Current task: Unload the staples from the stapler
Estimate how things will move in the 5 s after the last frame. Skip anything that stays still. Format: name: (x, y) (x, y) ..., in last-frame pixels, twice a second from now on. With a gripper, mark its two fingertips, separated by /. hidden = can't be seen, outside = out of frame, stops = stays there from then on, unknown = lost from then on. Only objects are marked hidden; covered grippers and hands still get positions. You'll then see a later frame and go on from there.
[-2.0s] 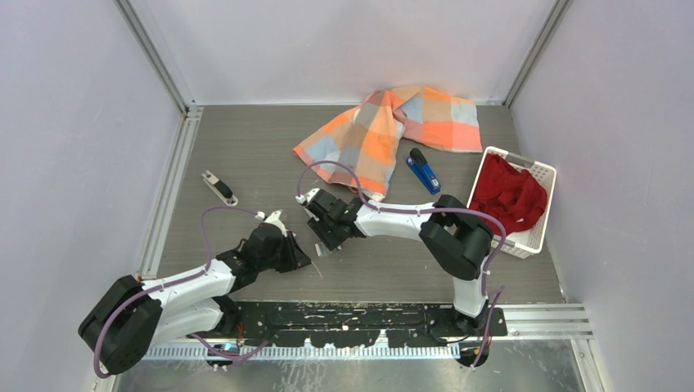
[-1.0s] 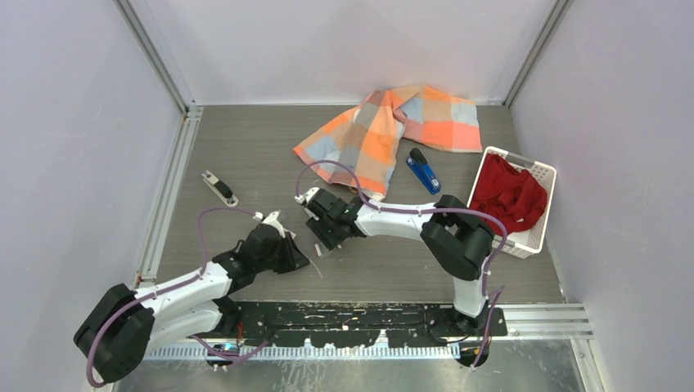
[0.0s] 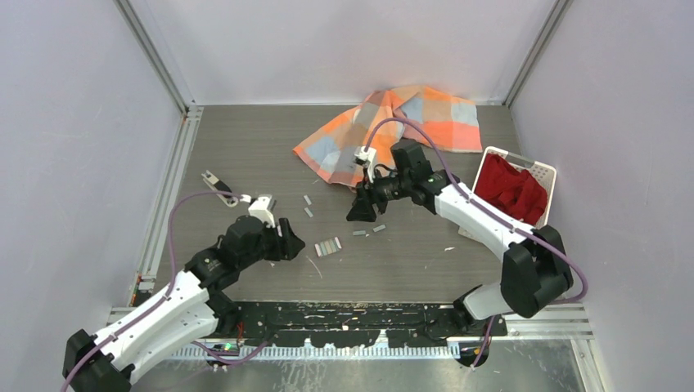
robot's left gripper: (288, 242)/(303, 242) (290, 225)/(308, 225) (296, 225)/(314, 224) (299, 222)/(316, 220) (303, 213)/(316, 211) (303, 208)/(315, 205) (303, 211)/(313, 208) (304, 212)/(309, 211) (300, 221)/(305, 221) (297, 220)/(306, 220) (301, 208)/(311, 208)
robot's right gripper: (347, 218)/(352, 206) (354, 214)/(357, 201) (359, 209)/(363, 196) stops

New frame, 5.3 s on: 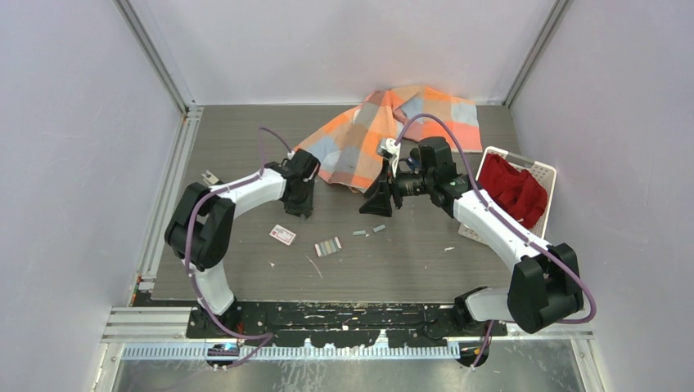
robot's left gripper: (300, 214)/(307, 215) (302, 214)/(307, 214) (303, 217)/(306, 217) (312, 224)/(315, 224) (306, 226)/(312, 227) (303, 219)/(311, 220) (303, 222)/(312, 224) stops

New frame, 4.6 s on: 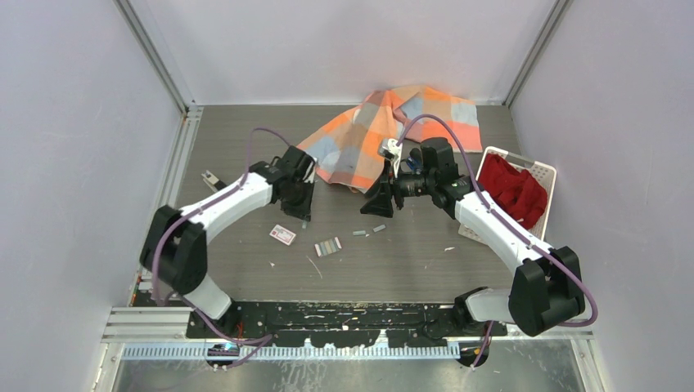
silver staple strip: (305, 225) (309, 234) (312, 239) hidden hidden hidden hidden hidden hidden hidden hidden
robot's left gripper: (306, 218)/(309, 218) (308, 225)/(311, 225) (313, 236)/(316, 235) (314, 241)/(317, 239) (320, 239)/(323, 238) (319, 241)/(322, 239) (318, 241)/(321, 240) (319, 241)/(322, 240) (318, 241)/(322, 240) (319, 241)/(323, 240) (324, 237)/(327, 236)
robot's right gripper: (361, 209)/(365, 195) (362, 215)/(366, 202) (360, 224)/(363, 217) (351, 236)/(354, 231) (348, 242)/(352, 239) (345, 240)/(348, 239) (343, 242)/(345, 242) stops

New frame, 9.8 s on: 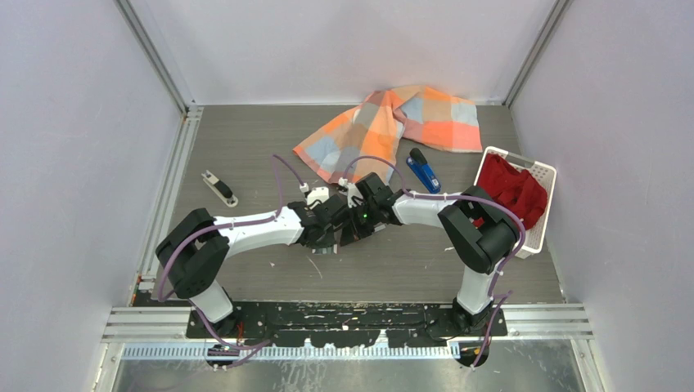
robot's left gripper: (322, 243)/(326, 243) (322, 243)/(327, 243) (321, 243)/(328, 242) (316, 234)/(323, 234) (292, 234)/(317, 240) (286, 238)/(311, 245) (282, 240)/(307, 246) (282, 240)/(307, 246) (283, 230)/(310, 235) (305, 231)/(315, 230) (314, 233)/(322, 233)
robot's right gripper: (341, 244)/(343, 243) (341, 244)/(343, 243) (341, 244)/(343, 243) (341, 239)/(345, 238) (363, 203)/(366, 194) (374, 234)/(368, 208) (378, 244)/(366, 217) (383, 254)/(369, 224) stops

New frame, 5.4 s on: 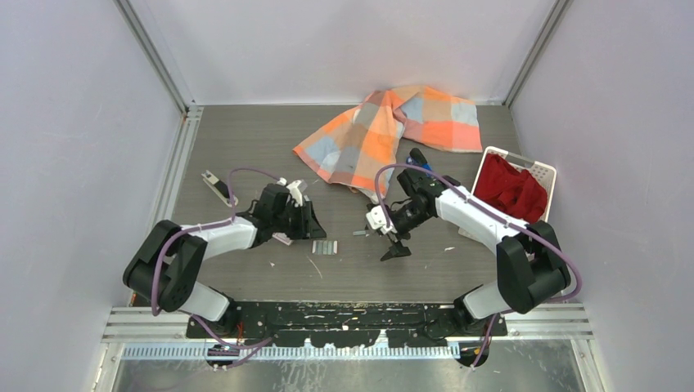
robot's left gripper: (317, 235)/(325, 234) (316, 238)/(324, 238) (309, 226)/(320, 227) (282, 202)/(303, 209) (261, 209)/(287, 218) (256, 207)/(283, 216) (256, 207)/(282, 216) (256, 208)/(282, 217) (284, 219)/(304, 224) (292, 245)/(306, 243) (296, 263)/(298, 262)
robot's right gripper: (380, 259)/(366, 230) (377, 253)/(366, 225) (379, 247)/(373, 223) (379, 240)/(371, 216) (379, 237)/(374, 221) (376, 237)/(374, 228) (377, 234)/(376, 229) (376, 233)/(376, 229) (365, 223)/(366, 220) (356, 226)/(357, 223) (355, 226)/(356, 224)

